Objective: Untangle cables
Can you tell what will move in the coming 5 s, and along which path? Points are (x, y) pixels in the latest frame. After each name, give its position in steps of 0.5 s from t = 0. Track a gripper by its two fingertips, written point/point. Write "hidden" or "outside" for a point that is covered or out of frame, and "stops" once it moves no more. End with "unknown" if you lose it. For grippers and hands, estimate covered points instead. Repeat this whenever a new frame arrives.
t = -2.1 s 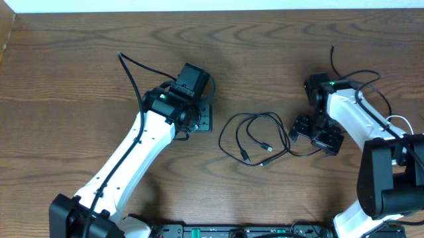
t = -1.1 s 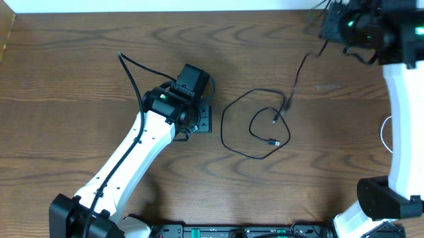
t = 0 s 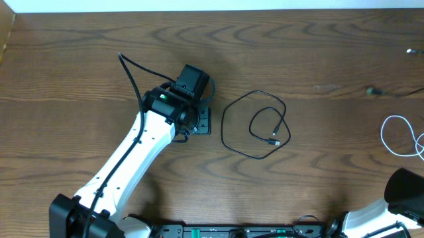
long black USB cable: (405, 81) (387, 109) (383, 97) (393, 105) (398, 112) (402, 107) (401, 84) (400, 74) stops
robot's left gripper: (185, 125)/(205, 125) (185, 125)/(205, 125) (185, 125)/(205, 125) (185, 125)/(205, 125) (185, 125)/(205, 125) (185, 125)/(205, 125) (184, 125)/(205, 126) (163, 130)/(184, 128) (151, 130)/(171, 126) stops
robot's right gripper: outside outside outside outside outside outside (400, 75)/outside (322, 77)/(354, 85) (260, 112)/(291, 108) (258, 118)/(288, 116) (265, 105)/(291, 112)

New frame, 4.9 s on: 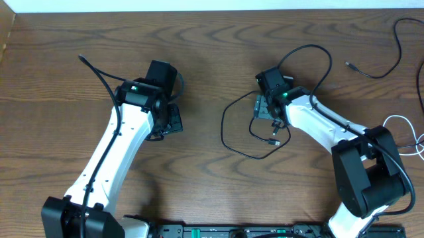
short black USB cable: (257, 125) (257, 125) (257, 125) (259, 124) (292, 108) (371, 97) (391, 106) stops
robot's left gripper: (152, 131)/(173, 127) (152, 131)/(173, 127) (152, 131)/(173, 127) (152, 131)/(173, 127) (152, 131)/(173, 127) (153, 131)/(174, 127) (154, 131)/(175, 127) (158, 119)/(178, 114) (141, 134)/(175, 130) (136, 146)/(171, 140) (124, 155)/(159, 148)
robot's right gripper: (262, 109)/(287, 113) (276, 103)/(297, 112) (279, 108)/(293, 114) (282, 113)/(282, 113) (328, 69)/(328, 69) outside outside (348, 79)/(375, 93) (286, 107)/(318, 102) (285, 121)/(317, 117) (304, 138)/(340, 137)

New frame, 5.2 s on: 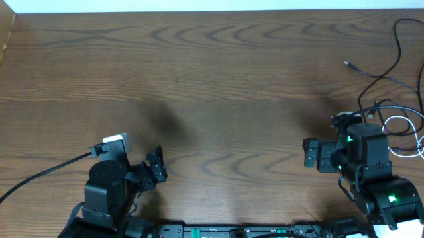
robot's left gripper: (124, 156)/(159, 149) (124, 156)/(159, 149) (124, 156)/(159, 149) (124, 156)/(159, 149) (124, 156)/(159, 149) (124, 156)/(159, 149) (124, 156)/(159, 149) (113, 164)/(144, 151) (110, 134)/(144, 127) (122, 134)/(157, 135) (122, 134)/(157, 135)
robot's right gripper: (305, 142)/(341, 142) (306, 142)/(342, 143) (321, 124)/(360, 122) (322, 126)/(362, 123) (312, 135)/(349, 130) stops

